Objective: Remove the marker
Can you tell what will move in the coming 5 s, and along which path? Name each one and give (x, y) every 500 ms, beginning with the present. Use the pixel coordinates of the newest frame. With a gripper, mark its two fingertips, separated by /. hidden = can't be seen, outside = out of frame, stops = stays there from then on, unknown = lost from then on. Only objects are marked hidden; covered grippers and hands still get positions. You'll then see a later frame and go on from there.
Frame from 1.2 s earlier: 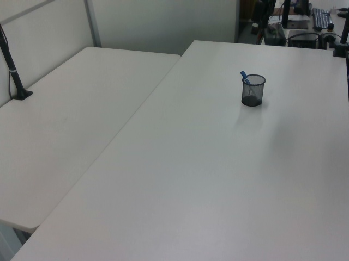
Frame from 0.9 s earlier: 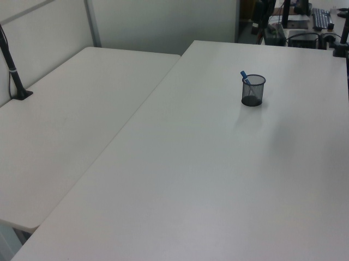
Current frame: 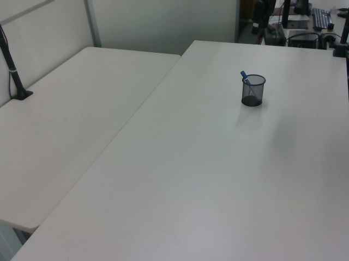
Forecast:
blue and white marker: (250, 86) (250, 86) (250, 86) (250, 86) (250, 86) (252, 81) (257, 64) (267, 57) (266, 84) (255, 113) (246, 120)
gripper: (264, 27)/(255, 34) (269, 25)/(266, 35) (257, 41)/(253, 53) (248, 65)/(243, 75) (246, 71)/(243, 75) (244, 72)/(243, 74) (251, 47)/(249, 49) (261, 33)/(259, 35) (254, 76)/(253, 78) (242, 104)/(241, 106) (232, 111)/(230, 113)

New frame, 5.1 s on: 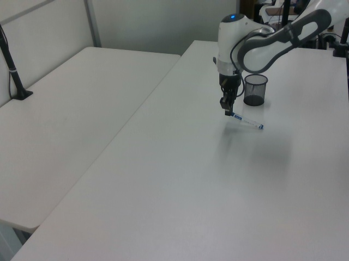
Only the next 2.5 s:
gripper: (230, 112)/(229, 114) (230, 116)/(225, 123) (233, 91)/(224, 103) (252, 58)/(241, 70) (268, 41)/(256, 51) (268, 29)/(261, 38)

